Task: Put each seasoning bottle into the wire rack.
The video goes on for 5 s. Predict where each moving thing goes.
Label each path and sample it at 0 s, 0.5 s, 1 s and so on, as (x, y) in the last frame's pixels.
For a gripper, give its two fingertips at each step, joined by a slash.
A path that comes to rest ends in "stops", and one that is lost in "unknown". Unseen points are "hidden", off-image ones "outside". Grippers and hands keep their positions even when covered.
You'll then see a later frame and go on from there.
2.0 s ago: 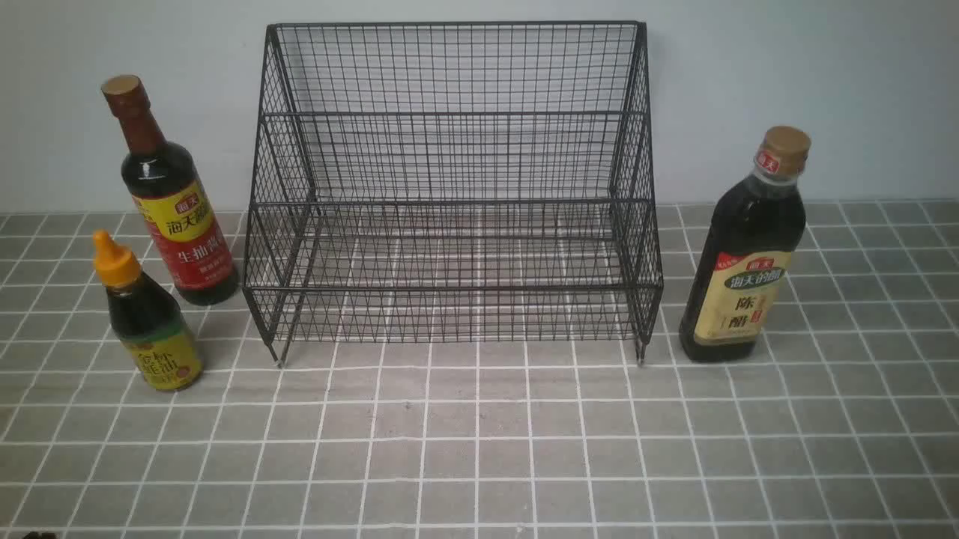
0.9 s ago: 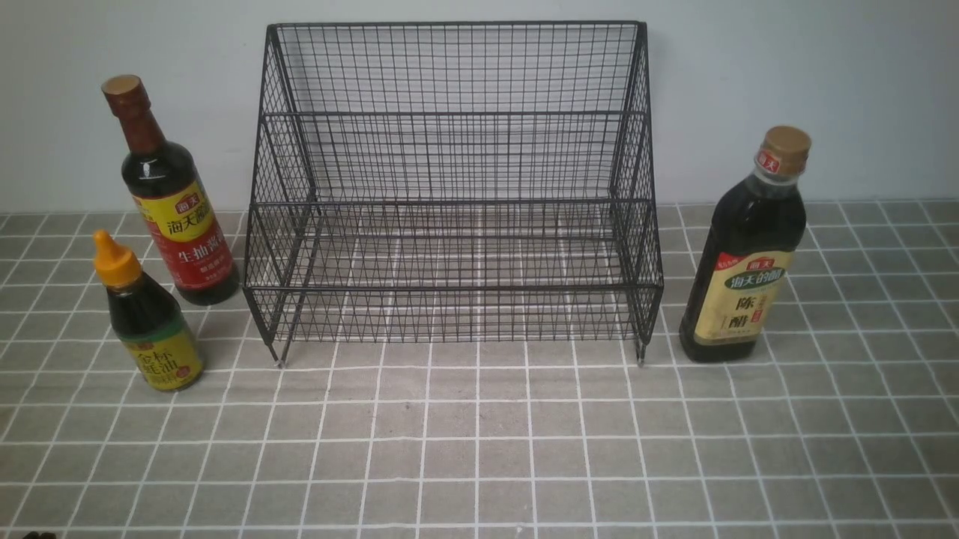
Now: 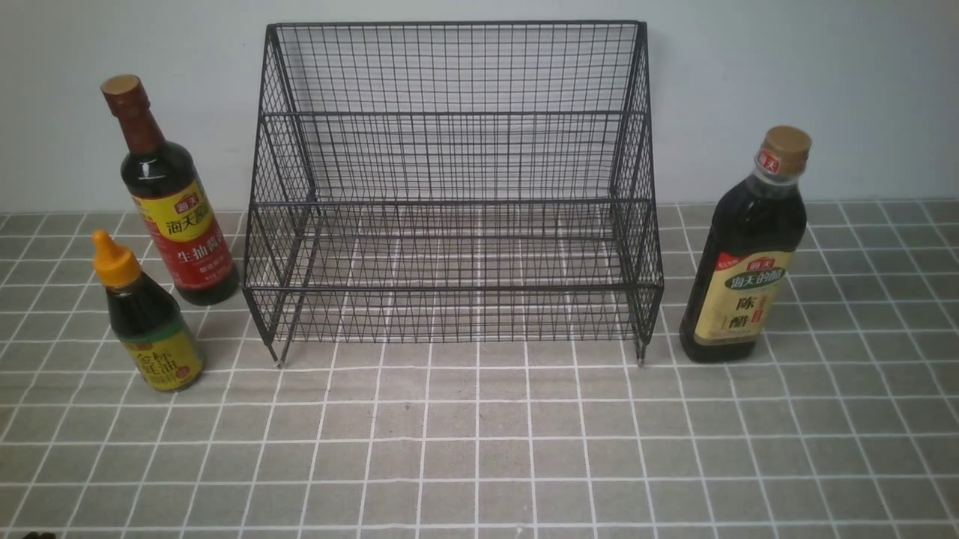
vinegar bottle with beige label: (748, 252) (748, 252) (763, 235) (778, 218) (772, 128) (632, 128) (588, 175) (568, 207) (557, 207) stops
robot's right gripper: outside (852, 122)/(941, 112) (763, 119)/(844, 100) (751, 169)/(790, 162) outside outside (559, 48)/(597, 45) (538, 95)/(581, 89) (533, 40)/(600, 31) outside outside

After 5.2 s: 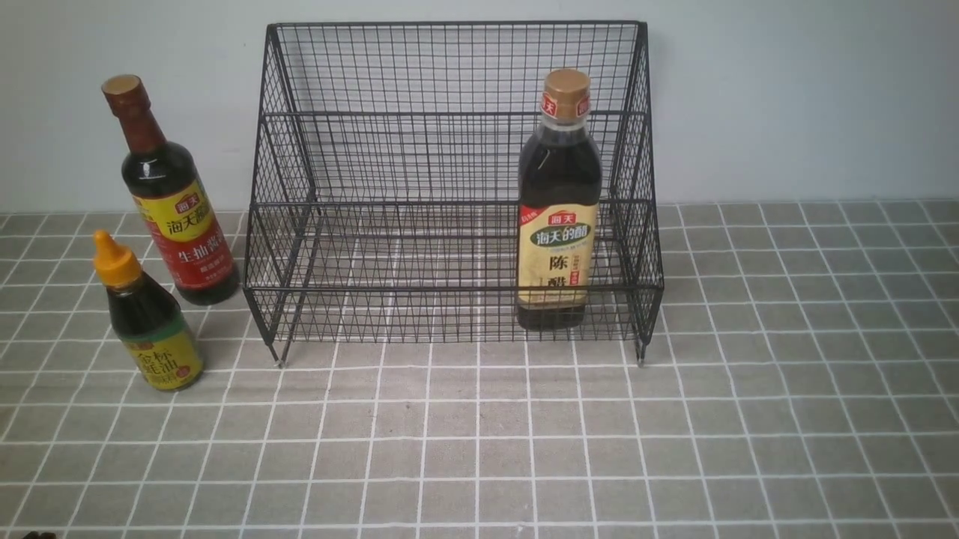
small sauce bottle with orange cap: (148, 319) (148, 319) (148, 319) (148, 319) (148, 319) (148, 319) (148, 319) (148, 319) (141, 314) (115, 259) (248, 163)
robot's left gripper: outside outside outside outside outside outside outside/(19, 200) (17, 215)/(106, 197) (82, 263)/(125, 255) (59, 189)/(101, 184) (224, 40)/(267, 50)

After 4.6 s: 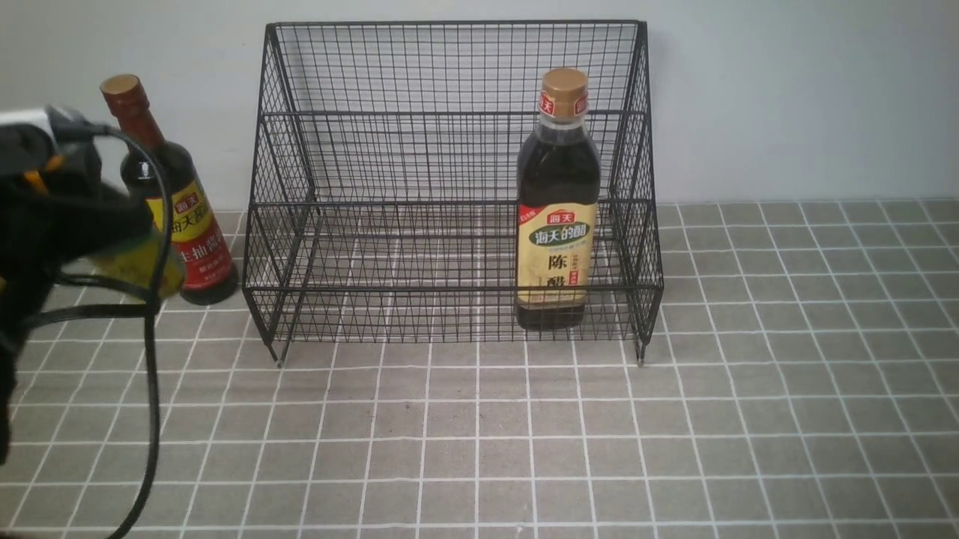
small sauce bottle with orange cap: (105, 229) (283, 147) (333, 235) (339, 258) stops
soy sauce bottle with red and yellow label: (174, 204) (174, 204) (174, 204) (174, 204) (174, 204) (174, 204) (173, 204) (169, 204) (110, 100) (176, 50) (276, 60)
robot's left gripper: (48, 152)/(92, 147) (258, 40)/(299, 50) (327, 155)/(360, 165) (310, 189)/(365, 197) (211, 32)/(234, 33) (8, 3)/(26, 1) (71, 52)/(142, 45) (125, 114)/(155, 110) outside outside outside

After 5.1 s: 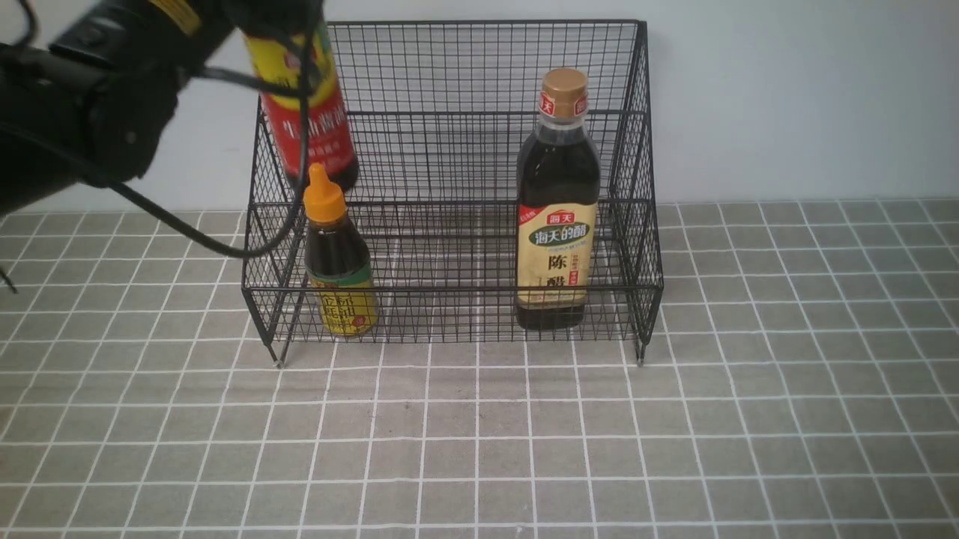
soy sauce bottle with red and yellow label: (294, 63) (309, 76) (318, 121) (305, 157) (304, 166) (307, 167) stops
robot's left gripper: outside outside outside (310, 58)/(338, 64) (296, 67)/(335, 71) (252, 11)/(300, 15) (140, 23)/(158, 25) (32, 173)/(32, 173) outside outside outside

